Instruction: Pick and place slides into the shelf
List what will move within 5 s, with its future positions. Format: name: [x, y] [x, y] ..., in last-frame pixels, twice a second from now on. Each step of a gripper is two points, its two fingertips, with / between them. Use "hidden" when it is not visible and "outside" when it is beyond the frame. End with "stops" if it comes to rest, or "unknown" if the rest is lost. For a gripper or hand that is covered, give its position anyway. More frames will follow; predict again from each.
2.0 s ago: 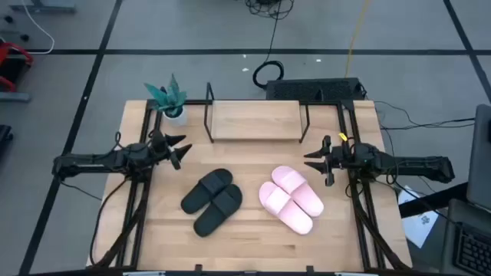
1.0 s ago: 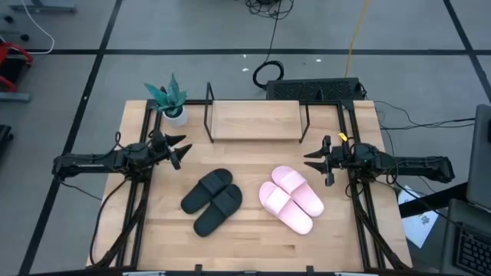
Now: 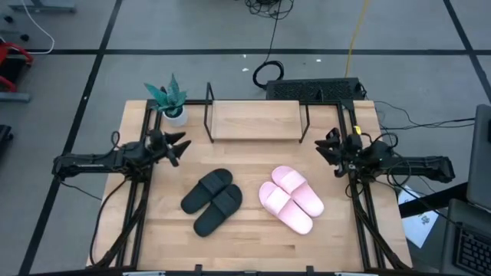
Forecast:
robot's left gripper: [186, 134]/[191, 141] [180, 129]/[177, 137] [162, 119]/[163, 129] [174, 119]/[180, 127] stops
robot's right gripper: [316, 147]/[315, 142] [347, 144]/[344, 137] [312, 148]/[311, 141] [318, 189]/[317, 183] [320, 209]/[319, 203] [303, 202]/[301, 196] [301, 193]/[299, 187] [299, 189]/[298, 183] [298, 187]/[297, 182] [298, 184]/[297, 179] [293, 181]/[293, 181]

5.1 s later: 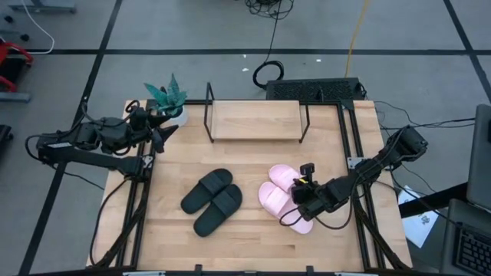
pink slide: [295, 189] [286, 170] [277, 140] [273, 115] [284, 113] [290, 120] stops
robot's right gripper: [293, 179]/[293, 179] [288, 157]/[288, 157] [271, 110]/[271, 109] [278, 105]/[278, 105] [289, 100]/[289, 100] [293, 109]/[293, 109] [291, 109]/[291, 109] [294, 110]/[294, 110] [294, 109]/[294, 109] [292, 108]/[292, 108] [296, 113]/[296, 113]

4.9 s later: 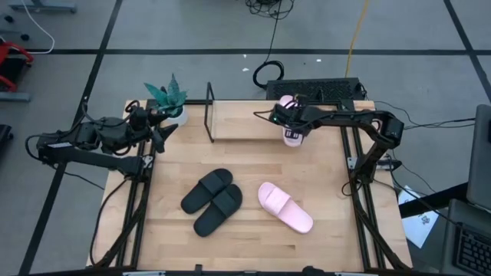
pink slide: [285, 208] [285, 208] [285, 208] [285, 208] [285, 208] [285, 208] [285, 208] [282, 198] [264, 157] [265, 129] [269, 123]
robot's right gripper: [295, 111]/[295, 111] [296, 114]/[297, 112] [294, 115]/[296, 110] [288, 126]/[289, 120] [284, 190]/[281, 183] [289, 210]/[286, 203] [284, 204]/[281, 198] [277, 183]/[277, 182] [264, 139]/[264, 139] [270, 111]/[270, 111] [273, 107]/[273, 107]

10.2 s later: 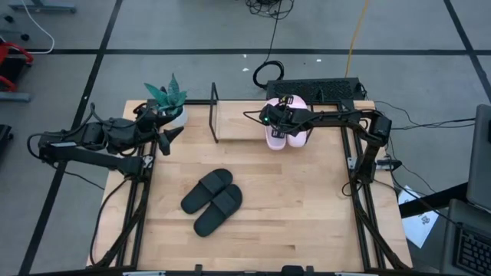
robot's left gripper: [177, 118]/[185, 128] [177, 118]/[185, 128] [177, 118]/[185, 128] [177, 118]/[185, 128] [177, 118]/[185, 128] [177, 118]/[185, 128] [177, 118]/[185, 128] [177, 117]/[185, 128] [178, 119]/[185, 130] [183, 168]/[181, 182] [191, 177]/[185, 191]
robot's right gripper: [277, 112]/[278, 110] [277, 114]/[278, 108] [278, 112]/[279, 106] [277, 109]/[279, 104] [276, 108]/[278, 103] [278, 109]/[279, 104] [278, 112]/[279, 105] [277, 113]/[278, 105] [270, 121]/[272, 113] [261, 149]/[267, 139] [269, 136]/[279, 127]

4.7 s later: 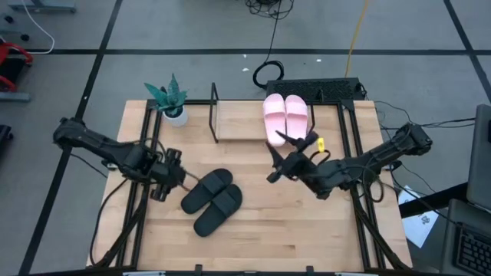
black slide: [206, 191] [206, 191] [206, 191] [206, 191] [208, 184] [218, 165] [236, 138] [240, 123] [235, 121] [230, 119] [226, 118]
robot's left gripper: [182, 172]/[176, 187] [198, 179]/[192, 193] [208, 181]/[202, 194] [215, 175]/[211, 186] [210, 179]/[210, 179] [219, 149]/[219, 149] [238, 127]/[238, 127] [234, 105]/[234, 105] [231, 104]/[231, 104] [229, 106]/[229, 106] [224, 107]/[224, 107]
robot's right gripper: [267, 140]/[276, 131] [268, 136]/[279, 127] [268, 136]/[279, 127] [268, 139]/[278, 130] [268, 140]/[278, 130] [268, 136]/[278, 127] [293, 109]/[305, 102] [320, 86]/[333, 79] stops

